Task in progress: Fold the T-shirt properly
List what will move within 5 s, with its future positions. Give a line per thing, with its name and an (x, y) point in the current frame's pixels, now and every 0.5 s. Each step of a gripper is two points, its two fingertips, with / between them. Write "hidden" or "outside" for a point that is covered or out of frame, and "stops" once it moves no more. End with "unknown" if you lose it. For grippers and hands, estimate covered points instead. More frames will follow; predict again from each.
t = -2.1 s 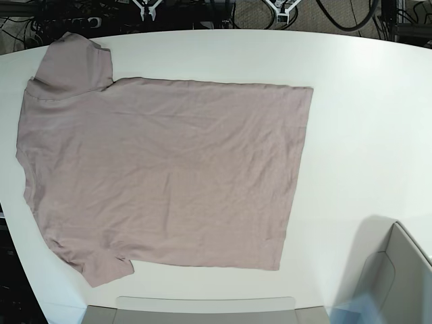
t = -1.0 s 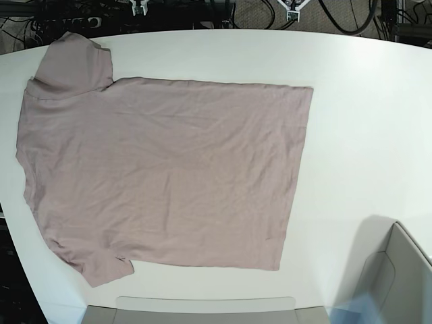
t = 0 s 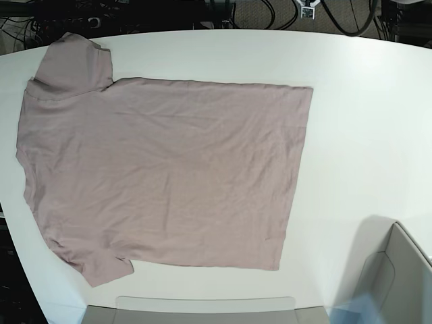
dusty pink T-shirt: (155, 166) (155, 166) (155, 166) (155, 166) (155, 166) (155, 166) (155, 166) (155, 166) (156, 167) (156, 167) (164, 156)
robot's left gripper: outside outside (367, 18)/(366, 18) (376, 98)/(375, 98) (342, 99)/(342, 99) (317, 96)/(314, 96) (317, 98)/(314, 98) (313, 88)/(300, 88) (313, 90)/(304, 93) (297, 95)/(291, 97) (323, 87)/(322, 87)
robot's right gripper: outside outside (116, 27)/(115, 27) (113, 94)/(112, 94) (85, 106)/(74, 105) (34, 72)/(25, 68) (39, 67)/(32, 62) (55, 77)/(48, 73) (60, 78)/(52, 74) (71, 79)/(68, 78) (79, 61)/(78, 60)

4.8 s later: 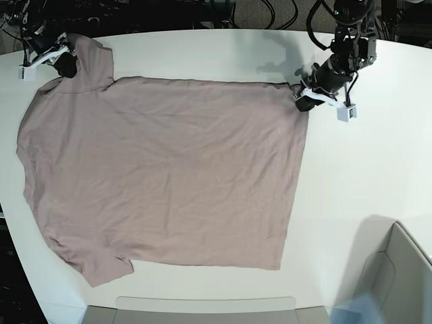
dusty pink T-shirt: (157, 167) (173, 144) (180, 145) (178, 156) (175, 166) (174, 170) (174, 172) (174, 172) (173, 172) (174, 173) (177, 169)
robot's left gripper: (303, 92)/(302, 92) (340, 74)/(339, 74) (342, 86)/(341, 87) (338, 120)/(337, 121) (330, 134)/(330, 134) (325, 154)/(324, 154) (316, 166)/(315, 166) (321, 169)/(315, 171) (328, 176)/(328, 176) (280, 160)/(280, 160) (289, 133)/(289, 133)
robot's right gripper: (72, 73)/(71, 73) (73, 48)/(72, 48) (73, 72)/(72, 72) (78, 92)/(77, 92) (71, 134)/(70, 134) (73, 144)/(72, 144) (76, 155)/(75, 155) (78, 164)/(67, 163) (57, 176)/(49, 176) (82, 151)/(82, 151) (84, 135)/(84, 135)

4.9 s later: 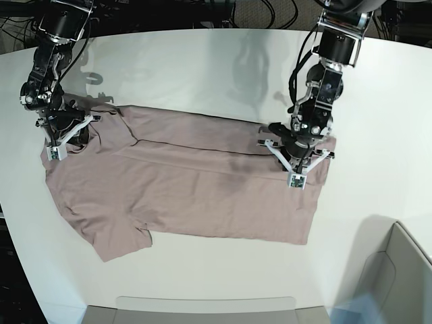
dusty pink T-shirt: (174, 174) (188, 148) (201, 130) (207, 122) (205, 116) (201, 113) stops
robot's left gripper: (285, 147)/(285, 147) (305, 101)/(305, 101) (319, 76)/(319, 76) (331, 59)/(331, 59) (330, 60)/(330, 60) (342, 90)/(341, 90) (349, 100)/(349, 100) (335, 98)/(335, 98) (335, 114)/(335, 114) (336, 110)/(335, 110) (336, 118)/(336, 118)
robot's right gripper: (84, 139)/(84, 139) (95, 112)/(95, 112) (102, 97)/(102, 97) (105, 96)/(104, 96) (105, 91)/(105, 91) (86, 107)/(86, 107) (74, 167)/(73, 167) (88, 159)/(88, 159) (83, 124)/(83, 124) (90, 191)/(77, 195) (107, 199)/(96, 201)

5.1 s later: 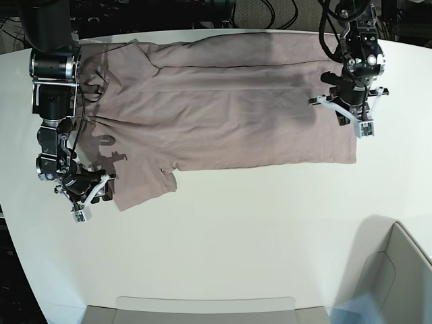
dusty pink T-shirt: (200, 109) (200, 109) (200, 109) (200, 109) (200, 109) (200, 109) (203, 116) (200, 113) (201, 101) (202, 92) (200, 89)
robot's left gripper: (336, 118)/(336, 118) (340, 129)/(333, 129) (358, 158)/(347, 159) (358, 147)/(348, 148) (345, 148)/(336, 149) (341, 152)/(340, 152) (359, 161)/(358, 161) (356, 148)/(355, 148) (351, 127)/(350, 127) (365, 113)/(364, 113) (363, 93)/(362, 93)
robot's right gripper: (108, 198)/(97, 200) (122, 193)/(111, 194) (123, 192)/(112, 193) (122, 192)/(112, 193) (123, 192)/(112, 193) (116, 196)/(116, 196) (112, 216)/(112, 217) (98, 204)/(97, 204) (86, 169)/(86, 170) (83, 134)/(82, 135) (74, 99)/(74, 99)

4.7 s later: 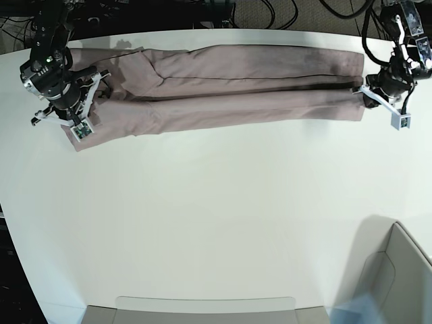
dusty pink T-shirt: (202, 90) (200, 88) (197, 87) (195, 87) (193, 88) (202, 90) (214, 91) (225, 93) (208, 94) (203, 94) (203, 94)
robot's left gripper: (364, 101)/(363, 101) (362, 86)/(361, 86) (366, 89)/(356, 89) (360, 83)/(351, 83) (345, 78)/(336, 78) (348, 83)/(346, 83) (388, 89)/(386, 89) (371, 98)/(368, 98) (280, 90)/(277, 89) (264, 97)/(261, 96) (266, 94)/(259, 91)
robot's right gripper: (85, 117)/(85, 118) (75, 95)/(74, 95) (92, 90)/(75, 102) (89, 90)/(71, 102) (88, 92)/(70, 104) (88, 98)/(69, 110) (95, 106)/(76, 117) (96, 110)/(77, 120) stops

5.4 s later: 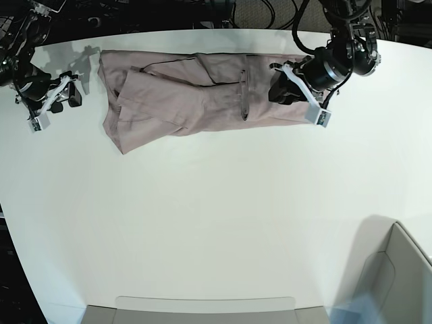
dusty pink T-shirt: (203, 94) (204, 94) (209, 94) (170, 113) (157, 131) (178, 127) (186, 125) (191, 124) (196, 122) (200, 126) (211, 135)
robot's left gripper: (275, 95)/(268, 92) (274, 94)/(267, 91) (274, 92)/(267, 88) (274, 88)/(267, 85) (297, 84)/(291, 82) (312, 82)/(305, 80) (311, 82)/(305, 80) (312, 82)/(306, 80) (284, 98)/(284, 98) (204, 75)/(204, 75) (253, 121)/(253, 121)
robot's right gripper: (79, 103)/(63, 107) (124, 97)/(112, 101) (155, 95)/(143, 102) (126, 127)/(123, 128) (107, 159)/(104, 161) (187, 139)/(185, 142) (214, 118)/(207, 130) (254, 118)/(248, 132) (167, 179)/(167, 179) (118, 160)/(118, 160) (170, 107)/(170, 108)

